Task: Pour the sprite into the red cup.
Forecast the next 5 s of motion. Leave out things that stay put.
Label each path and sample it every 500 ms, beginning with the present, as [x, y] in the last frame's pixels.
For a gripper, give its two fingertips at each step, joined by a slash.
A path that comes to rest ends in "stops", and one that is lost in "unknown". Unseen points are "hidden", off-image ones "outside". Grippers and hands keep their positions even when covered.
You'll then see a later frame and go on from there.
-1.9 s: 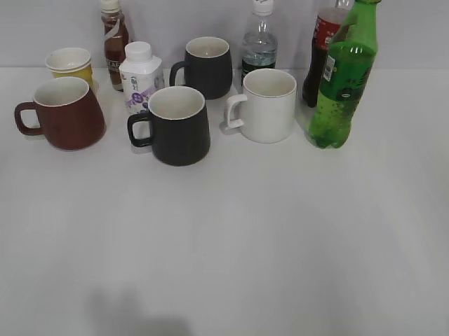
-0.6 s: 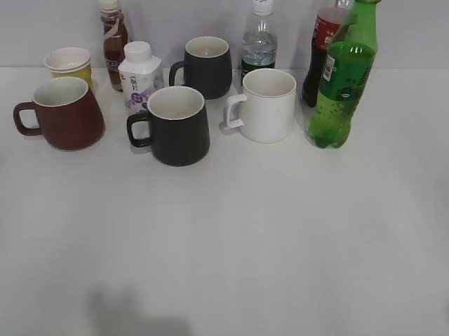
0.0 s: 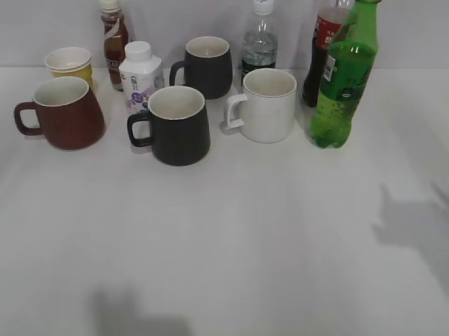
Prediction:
red mug: [65, 113] [65, 113] [66, 113] [70, 110] [80, 104] [67, 97] [65, 107] [134, 139] [181, 179] [207, 170] [222, 150]
green sprite bottle: [344, 76] [344, 76] [344, 76] [344, 76] [344, 76] [344, 76] [346, 75] [347, 71] [347, 64] [335, 24] [312, 27]
robot's left gripper: outside outside outside/[25, 128] [18, 109]/[37, 109] [52, 99]/[57, 99] [44, 105]/[48, 106] [26, 90]/[30, 92] [103, 105]/[107, 108] [155, 139]/[159, 142] [185, 131]/[188, 134] [194, 113]/[197, 116]
robot's right gripper: outside [420, 77]/outside [393, 83]/[437, 77] [392, 83]/[436, 77] [389, 84]/[434, 76] [370, 89]/[412, 75] [335, 94]/[371, 84] [318, 95]/[350, 87] [325, 90]/[346, 84] [315, 38]/[334, 16] [299, 60]/[309, 30]

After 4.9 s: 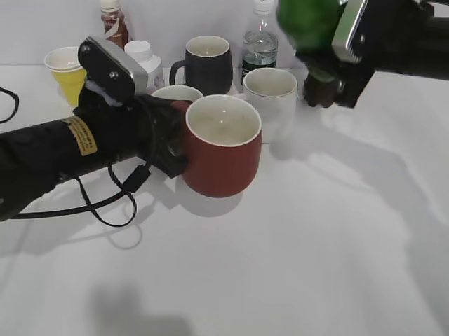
red mug: [219, 146] [230, 165] [242, 169] [252, 171] [253, 171] [253, 172] [254, 175] [254, 178] [253, 179] [252, 160] [189, 95]
green sprite bottle: [314, 22] [307, 40] [310, 56] [313, 68] [313, 70] [312, 69] [312, 67] [312, 64] [311, 62] [308, 45] [326, 14]
robot's left gripper: [192, 110]/[196, 112] [208, 128]/[211, 131] [230, 130]/[233, 133] [230, 129]/[233, 132] [231, 129]/[234, 132] [231, 129]/[234, 133] [234, 133]/[237, 136] [234, 134]/[237, 137] [234, 134]/[237, 138] [230, 125]/[233, 128] [168, 68]/[172, 70]
robot's right gripper: [301, 52]/[312, 24] [300, 64]/[306, 33] [305, 72]/[305, 41] [306, 71]/[304, 42] [307, 71]/[303, 42] [308, 69]/[303, 40] [310, 63]/[305, 35] [310, 58]/[306, 29] [311, 54]/[305, 26] [306, 57]/[308, 25] [305, 38]/[321, 14]

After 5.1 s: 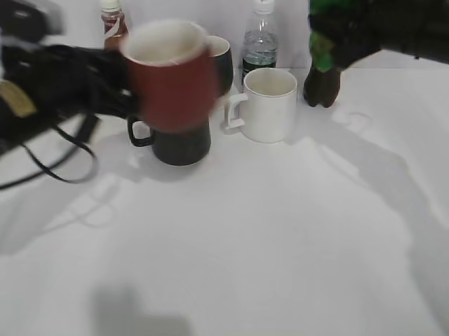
red mug: [168, 76] [77, 69] [69, 106] [78, 120] [80, 120] stops
green sprite bottle: [333, 6] [352, 22] [355, 55] [349, 62] [346, 66] stops
robot's left gripper: [133, 54]/[138, 56] [27, 47]/[31, 48] [37, 100]/[41, 100] [44, 113]/[49, 114] [33, 117]/[56, 120] [20, 130]/[49, 134] [14, 179]/[46, 179] outside outside stops
robot's right gripper: [315, 18]/[335, 1] [342, 11]/[366, 8] [334, 71]/[356, 67] [327, 80]/[349, 75] [317, 87]/[351, 79] [329, 103]/[367, 96] [365, 143]/[403, 138] outside outside stops

